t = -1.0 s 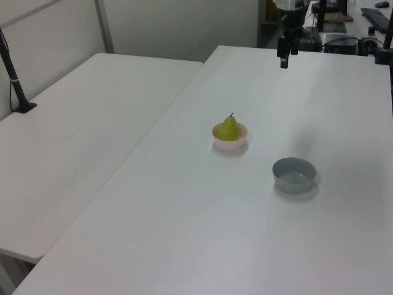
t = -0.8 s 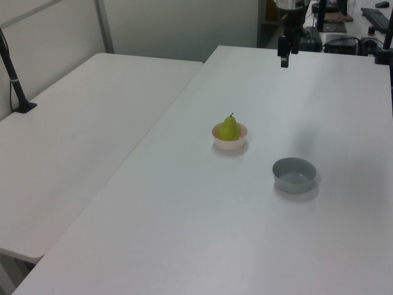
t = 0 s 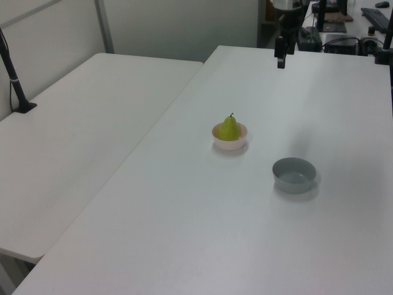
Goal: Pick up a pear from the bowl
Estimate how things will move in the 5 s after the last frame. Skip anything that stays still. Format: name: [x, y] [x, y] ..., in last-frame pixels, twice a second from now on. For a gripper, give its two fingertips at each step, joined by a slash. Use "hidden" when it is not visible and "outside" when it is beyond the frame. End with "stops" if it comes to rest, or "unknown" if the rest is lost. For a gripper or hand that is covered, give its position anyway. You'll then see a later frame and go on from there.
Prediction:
green pear: [229, 131] [229, 131] [229, 131] [229, 131] [229, 131] [227, 125] [239, 102] [268, 69] [289, 83] [283, 106] [280, 112]
gripper: [290, 56]/[281, 69] [281, 62]/[272, 75] [263, 77]/[256, 92] [240, 103]/[233, 117] [231, 123]/[224, 139] [230, 127]/[224, 140] [231, 97]/[224, 109] [270, 64]/[265, 75] [289, 81]/[286, 92] [282, 103]/[280, 115] [279, 108]/[277, 121]

